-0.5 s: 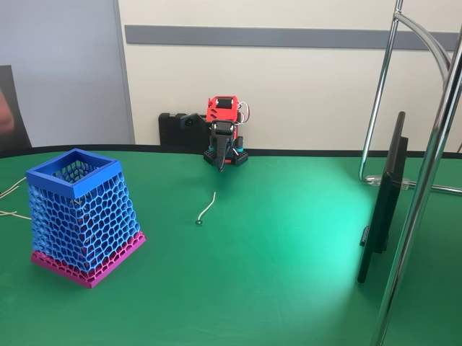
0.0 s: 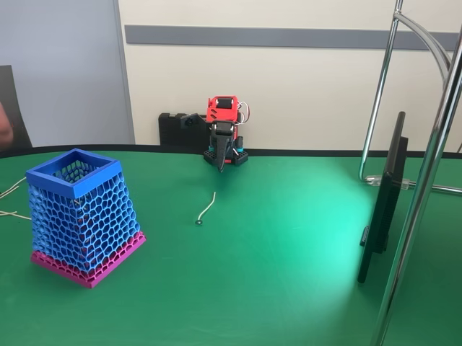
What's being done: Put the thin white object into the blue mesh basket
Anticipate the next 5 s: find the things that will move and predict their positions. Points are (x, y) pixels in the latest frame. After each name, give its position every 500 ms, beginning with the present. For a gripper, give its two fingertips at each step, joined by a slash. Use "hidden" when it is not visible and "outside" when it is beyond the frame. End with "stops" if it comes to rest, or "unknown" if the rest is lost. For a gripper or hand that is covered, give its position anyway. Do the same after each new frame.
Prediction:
gripper: (220, 173)/(220, 173) (220, 173)/(220, 173) (219, 165)/(219, 165) (222, 170)/(222, 170) (222, 174)/(222, 174) (218, 183)/(218, 183) (204, 190)/(211, 190) (201, 203)/(208, 204) (198, 212)/(205, 213) (194, 216)/(201, 217) (195, 218)/(202, 219)

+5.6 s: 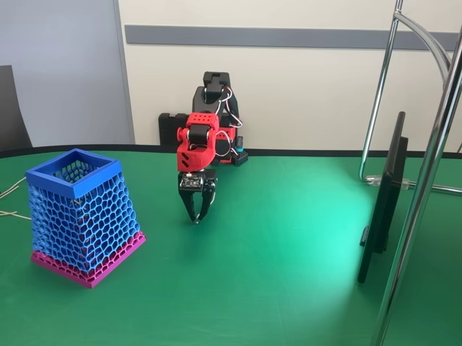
thin white wick with metal tab: (206, 208) (209, 210) (209, 204) (190, 173) (158, 124) (126, 76) (96, 86) (70, 118) hidden hidden hidden
gripper: (195, 221)/(199, 221) (196, 221)/(199, 221) (196, 216)/(198, 216) (181, 185)/(183, 185) (136, 118)/(138, 118) (106, 32)/(108, 32) (77, 41)/(79, 42) (46, 86)/(48, 88) (53, 144)/(60, 148) (93, 141)/(102, 143) (150, 148)/(161, 149)

